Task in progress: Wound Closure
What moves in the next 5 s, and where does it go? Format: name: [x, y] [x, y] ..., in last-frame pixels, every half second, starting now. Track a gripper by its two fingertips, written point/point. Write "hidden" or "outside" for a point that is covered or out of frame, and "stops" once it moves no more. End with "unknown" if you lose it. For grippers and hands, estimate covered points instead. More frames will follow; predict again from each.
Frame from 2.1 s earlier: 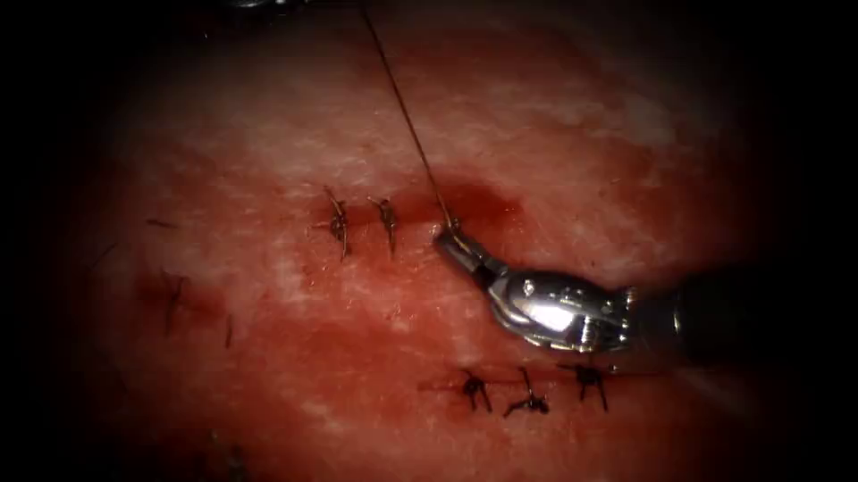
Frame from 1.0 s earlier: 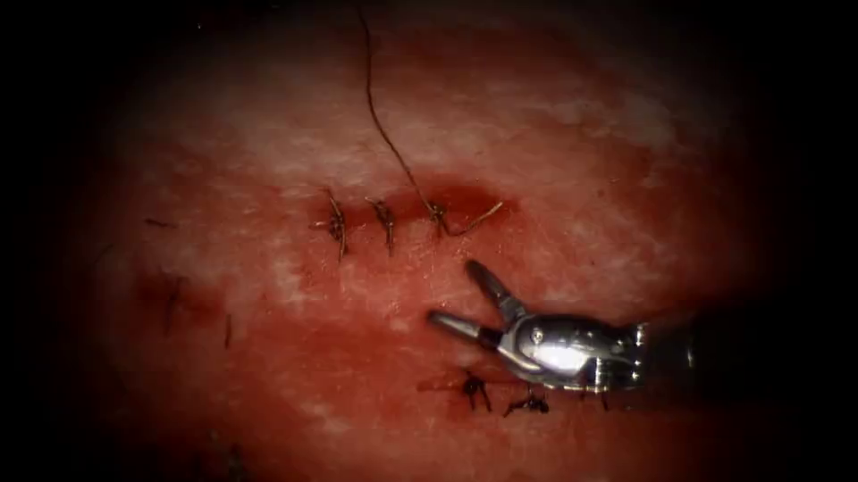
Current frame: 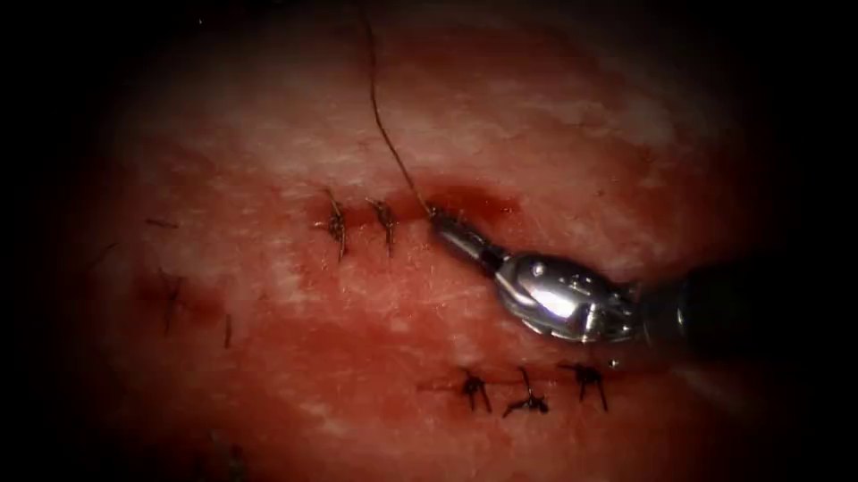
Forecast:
long brown suture thread: [378, 115] [405, 120] [398, 122] [379, 135] [419, 128] [421, 126] [426, 126] [427, 126] [430, 116] [464, 98] [548, 115]
short brown suture tail: [453, 226] [456, 261] [452, 265] [471, 248] [476, 245] stops
right gripper: [433, 222]/[438, 213] [448, 264]/[454, 253] [440, 274]/[448, 264] [472, 278]/[513, 228] [498, 187]/[538, 140] [407, 167]/[436, 116] [381, 178]/[410, 128] [356, 182]/[383, 133] [362, 182]/[371, 166] [399, 175]/[419, 134] [572, 176]/[593, 131]

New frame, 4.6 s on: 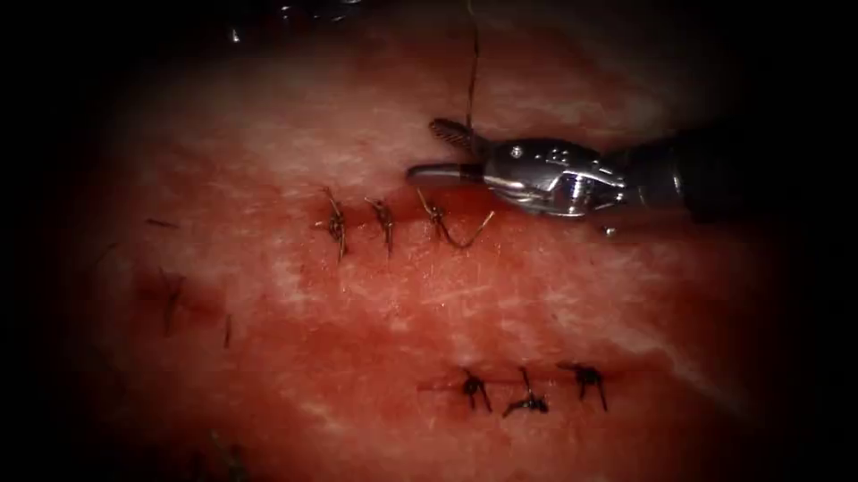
long brown suture thread: [472, 94] [567, 120] [608, 201] [580, 234] [566, 248] [562, 248] [559, 248] [559, 248] [559, 248] [554, 246] [544, 239]
short brown suture tail: [471, 241] [471, 241] [471, 241] [471, 241] [471, 240] [471, 239] [471, 238] [469, 233] [460, 204] [443, 181] [440, 178]
left gripper: outside [611, 126]/[613, 135] [619, 174]/[623, 188] [604, 219]/[618, 258] [568, 225]/[588, 279] [518, 206]/[539, 266] [479, 194]/[501, 256] [488, 209]/[502, 248] [483, 190]/[484, 199] [456, 165]/[460, 175] [455, 163]/[459, 174]
right gripper: [408, 173]/[432, 125] [612, 177]/[633, 132] outside [712, 181]/[737, 137] [693, 182]/[720, 137] [663, 184]/[691, 138] [630, 188]/[660, 139] [595, 197]/[627, 142] [557, 218]/[589, 161] [470, 246]/[497, 185] [417, 244]/[445, 191]

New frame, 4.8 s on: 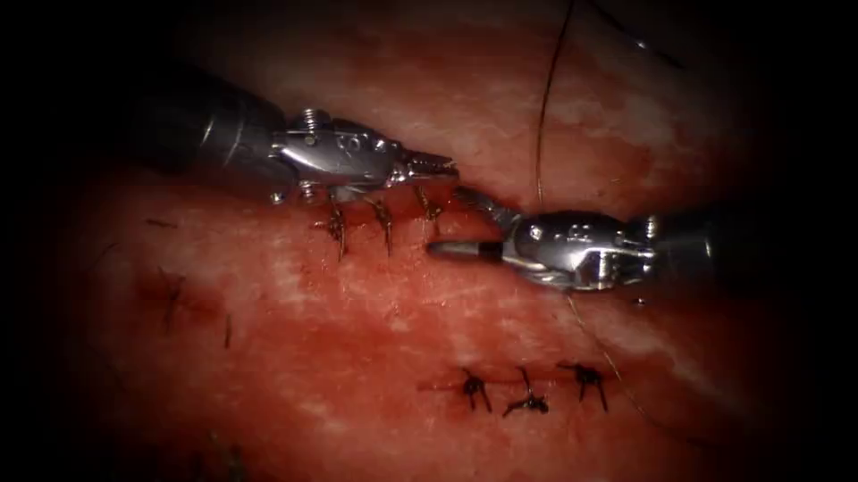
long brown suture thread: [547, 242] [539, 235] [530, 228] [530, 225] [543, 232] [558, 239] [563, 241] stops
short brown suture tail: [440, 178] [441, 179] [443, 180] [446, 177] [417, 156] [307, 162] [244, 177] [241, 181] hidden hidden [241, 181]
left gripper: [453, 162]/[457, 173] [457, 164]/[462, 175] [461, 165]/[466, 177] [465, 162]/[470, 176] [434, 146]/[439, 160] [320, 152]/[324, 163] [212, 141]/[221, 183] [181, 116]/[198, 199] [334, 129]/[358, 205] [487, 142]/[517, 212] [544, 175]/[567, 228]
right gripper: [428, 249]/[457, 191] [400, 237]/[426, 191] [373, 225]/[395, 191] [384, 201]/[395, 185] [385, 201]/[412, 163] [398, 215]/[434, 159] [413, 220]/[445, 163] [438, 217]/[470, 161] [564, 205]/[596, 147] [690, 193]/[721, 133] [668, 199]/[700, 143]

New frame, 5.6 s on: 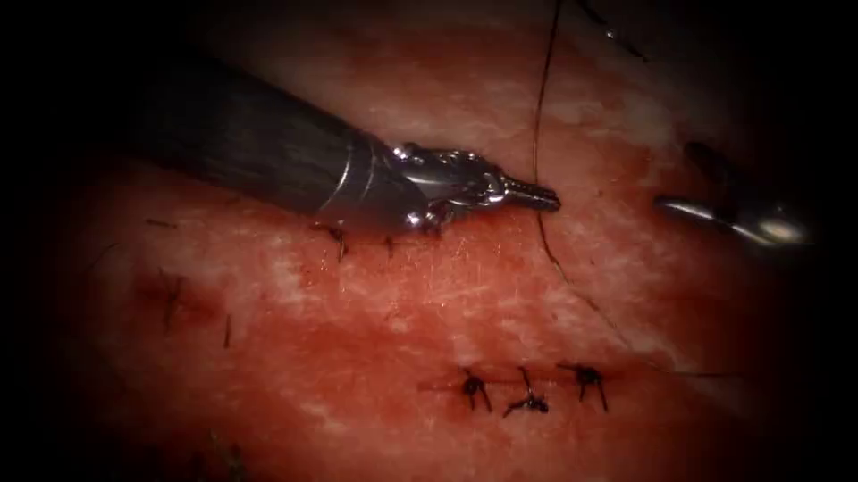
curved metal suture needle: [609, 31] [508, 37] [433, 94] [420, 137] [417, 135] [415, 134] [414, 134] [416, 134] [416, 137] [414, 151] [412, 165]
long brown suture thread: [542, 228] [377, 244] [201, 187] [214, 137] [210, 137] [206, 138] [204, 138] [204, 138] [204, 138] [216, 126] [229, 115]
left gripper: [556, 197]/[558, 206] [401, 234]/[398, 245] [200, 256]/[192, 270] [176, 195]/[158, 225] [286, 161]/[271, 213] [396, 127]/[384, 201] [432, 120]/[414, 182] [446, 150]/[426, 186] [446, 157]/[422, 195] [448, 178]/[429, 208] [449, 199]/[437, 220]
right gripper: [656, 202]/[688, 147] [649, 206]/[680, 151] [627, 212]/[661, 158] [601, 221]/[637, 165] [596, 223]/[632, 166] [592, 224]/[627, 168] [586, 225]/[621, 170] [581, 228]/[617, 170] [576, 228]/[611, 171] [560, 208]/[588, 157] [543, 188]/[564, 142]

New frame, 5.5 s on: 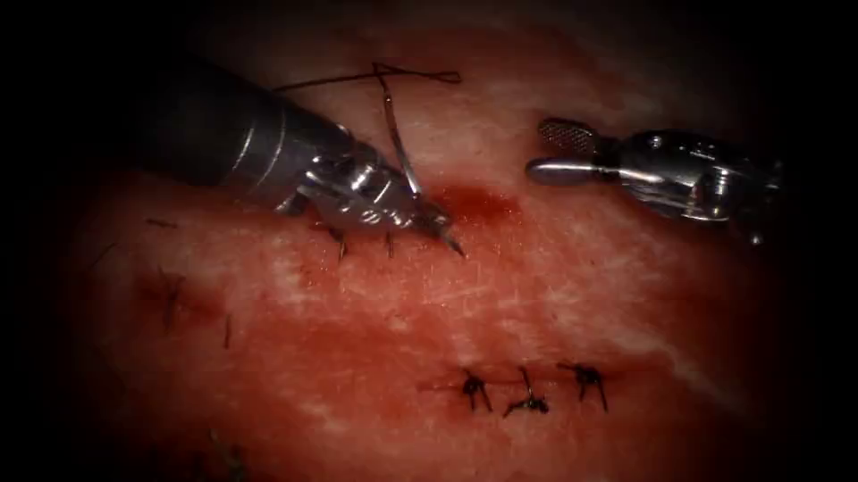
curved metal suture needle: [410, 179] [431, 210] [445, 221] [453, 219] [462, 218] [468, 195] [472, 158] [476, 128] stops
long brown suture thread: [241, 103] [272, 112] [292, 111] [304, 104] [317, 97] [333, 92] [353, 90] [368, 89] [366, 90] stops
left gripper: [450, 221]/[444, 232] [465, 249]/[453, 261] [477, 253]/[448, 276] [487, 242]/[434, 281] [497, 231]/[419, 286] [499, 228]/[434, 279] [496, 232]/[468, 265] [492, 235]/[494, 254] [483, 237]/[486, 259] [474, 240]/[478, 264] [469, 240]/[472, 266]
right gripper: [527, 169]/[540, 127] [451, 172]/[461, 126] [421, 174]/[428, 134] [422, 177]/[426, 147] [422, 180]/[424, 160] [427, 162]/[429, 144] [436, 130]/[439, 109] [442, 105]/[446, 82] [439, 107]/[442, 85] [436, 109]/[439, 87] [434, 114]/[437, 94]

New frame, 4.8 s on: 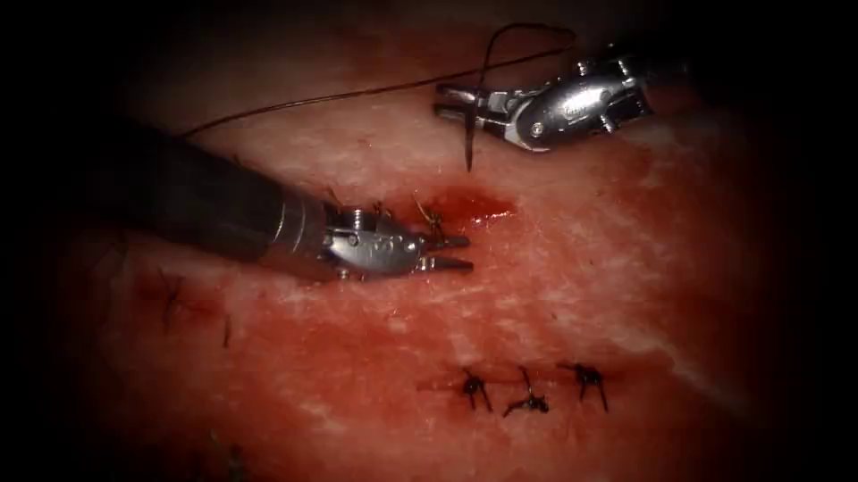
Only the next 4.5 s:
curved metal suture needle: [473, 122] [472, 131] [474, 132] [471, 154] [471, 204] [486, 250] [499, 261] [487, 251] [485, 244] [469, 254]
long brown suture thread: [362, 92] [363, 93] [364, 92] [362, 111] [367, 153] [373, 215] [367, 278] [365, 275] [365, 244] [365, 227]
left gripper: [469, 241]/[473, 266] [468, 240]/[471, 265] [468, 239]/[470, 265] [466, 238]/[469, 263] [464, 237]/[468, 262] [463, 238]/[467, 263] [463, 239]/[466, 265] [463, 245]/[466, 269] [460, 255]/[463, 279] [457, 262]/[460, 287]
right gripper: [434, 110]/[437, 88] [434, 118]/[438, 97] [436, 116]/[440, 96] [430, 141]/[434, 122] [429, 187]/[433, 169] [446, 226]/[452, 210] [463, 233]/[468, 217] [454, 224]/[458, 206] [450, 221]/[455, 199] [427, 243]/[429, 215]

